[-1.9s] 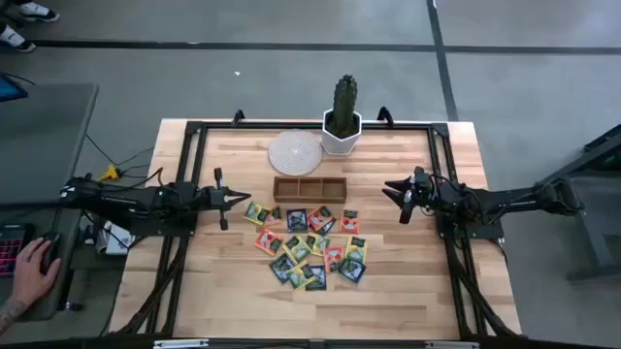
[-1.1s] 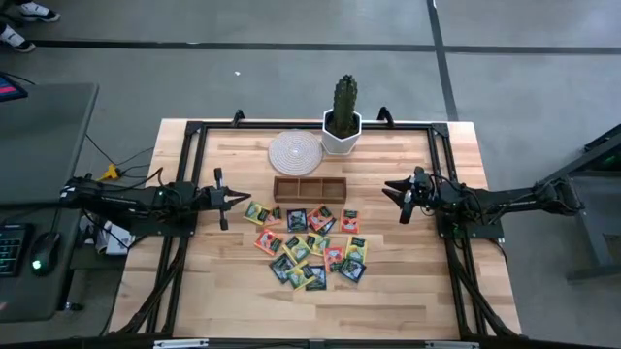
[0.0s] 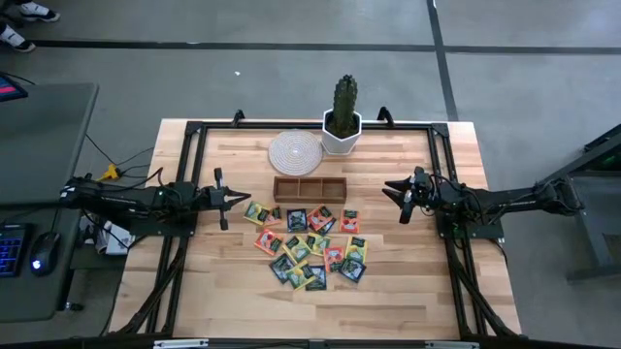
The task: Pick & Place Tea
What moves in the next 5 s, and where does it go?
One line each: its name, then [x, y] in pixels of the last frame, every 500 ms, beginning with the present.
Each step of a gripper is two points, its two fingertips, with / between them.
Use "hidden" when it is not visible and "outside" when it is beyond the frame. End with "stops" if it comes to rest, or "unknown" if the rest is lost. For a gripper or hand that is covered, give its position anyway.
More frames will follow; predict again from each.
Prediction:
robot's left gripper: [251, 196]/[251, 197] [250, 193]/[250, 194] [250, 191]/[250, 191] [252, 187]/[252, 198] [252, 190]/[248, 199] [256, 190]/[251, 198] [262, 197]/[256, 204] [262, 199]/[256, 206] [261, 200]/[255, 207] [257, 203]/[251, 209] [254, 206]/[248, 212]

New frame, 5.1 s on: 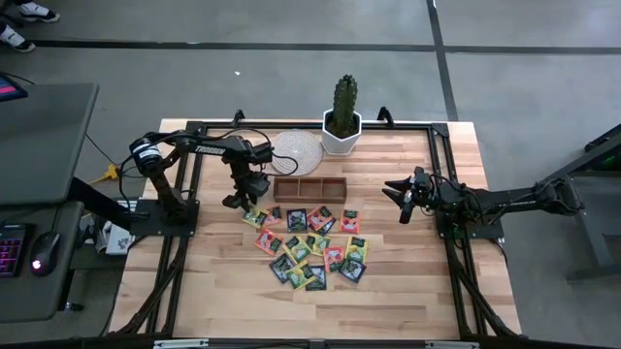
yellow tea packet: [255, 216] [254, 217] [253, 219] [263, 194] [274, 168] [280, 157] [281, 153] [281, 154] [283, 158] stops
robot's left gripper: [254, 206]/[248, 212] [253, 207]/[252, 208] [252, 207]/[252, 207] [258, 196]/[258, 196] [263, 164]/[263, 164] [274, 161]/[274, 161] [269, 152]/[269, 152] [274, 162]/[274, 162] stops
robot's right gripper: [381, 190]/[384, 184] [381, 190]/[384, 184] [381, 190]/[384, 184] [382, 190]/[384, 183] [385, 177]/[388, 173] [395, 164]/[396, 160] [365, 163]/[368, 157] [310, 162]/[312, 154] [293, 145]/[294, 137] [288, 154]/[289, 147] [285, 165]/[285, 158]

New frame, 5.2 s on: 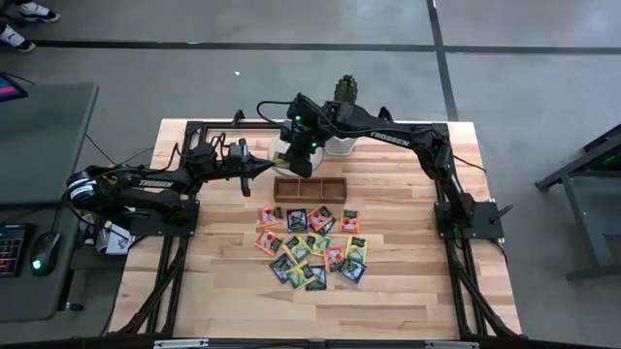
yellow tea packet: [283, 161] [285, 160] [287, 172] [288, 181] stops
robot's left gripper: [274, 163]/[274, 163] [274, 161]/[274, 164] [268, 150]/[270, 160] [262, 146]/[262, 156] [262, 146]/[262, 156] [263, 166]/[261, 174] [263, 199]/[263, 200] [261, 207]/[261, 207] [258, 209]/[258, 209] stops
robot's right gripper: [286, 162]/[286, 157] [286, 159]/[286, 159] [289, 168]/[289, 168] [289, 179]/[289, 179] [290, 185]/[290, 184] [289, 183]/[291, 175] [287, 193]/[288, 184] [283, 201]/[284, 198] [279, 217]/[279, 217] stops

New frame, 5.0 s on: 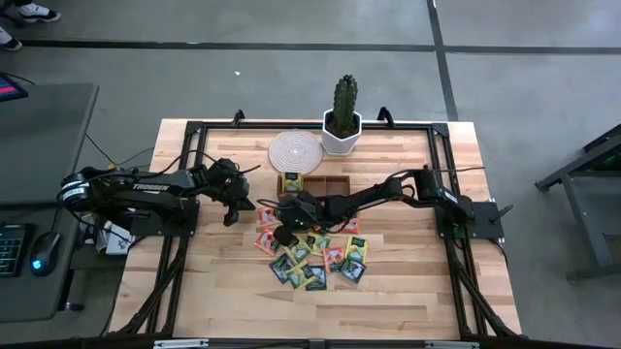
robot's left gripper: [255, 208]/[255, 208] [255, 208]/[255, 208] [254, 206]/[254, 206] [254, 200]/[254, 200] [254, 200]/[254, 200] [254, 200]/[254, 200] [254, 201]/[254, 201] [255, 204]/[256, 205] [255, 203]/[256, 213] [259, 211]/[259, 220] [259, 215]/[260, 222]

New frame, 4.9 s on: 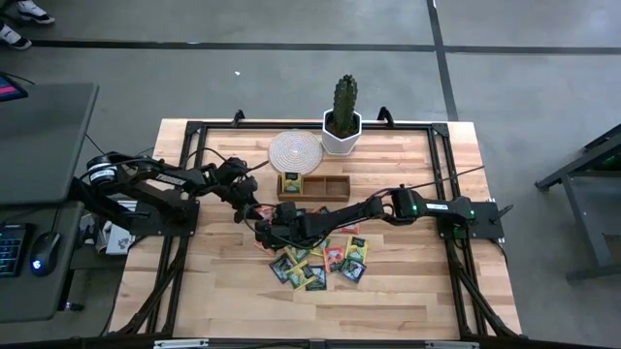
red tea packet: [269, 213] [270, 214] [270, 215] hidden [266, 196] [264, 188] [263, 180] [262, 175] [266, 175] [290, 177] [310, 179]
robot's left gripper: [260, 215]/[260, 223] [259, 219]/[259, 220] [259, 220]/[259, 220] [262, 212]/[262, 212] [260, 197]/[260, 197] [259, 182]/[259, 182] [259, 178]/[259, 178] [259, 178]/[259, 178] [259, 177]/[258, 179] [260, 176]/[256, 191] [260, 177]/[256, 192]
robot's right gripper: [275, 224]/[275, 224] [275, 224]/[275, 224] [263, 221]/[263, 221] [258, 207]/[259, 207] [262, 196]/[264, 195] [272, 180]/[273, 177] [269, 179]/[274, 168] [269, 175]/[272, 169] [272, 171]/[272, 171] [299, 177]/[299, 177] [313, 178]/[313, 178]

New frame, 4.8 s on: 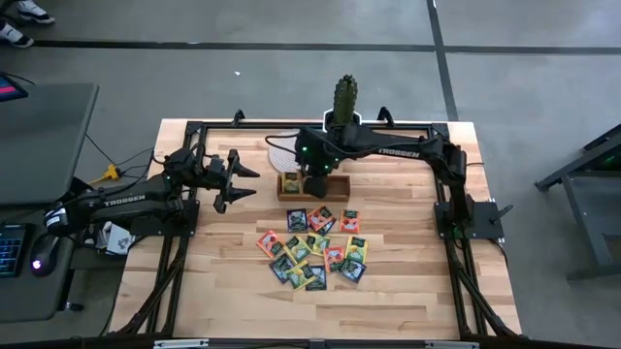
robot's left gripper: [260, 177]/[256, 192] [260, 178]/[256, 193] [260, 178]/[256, 193] [260, 183]/[256, 198] [255, 203]/[250, 215] [249, 211]/[244, 223] [245, 216]/[240, 227] [245, 220]/[241, 229] [245, 222]/[244, 228] [247, 222]/[248, 225] [249, 219]/[251, 222]
robot's right gripper: [311, 174]/[311, 174] [317, 182]/[317, 182] [315, 182]/[315, 182] [314, 184]/[315, 180] [291, 206]/[291, 206] [279, 231]/[279, 231] [277, 246]/[277, 246] stops

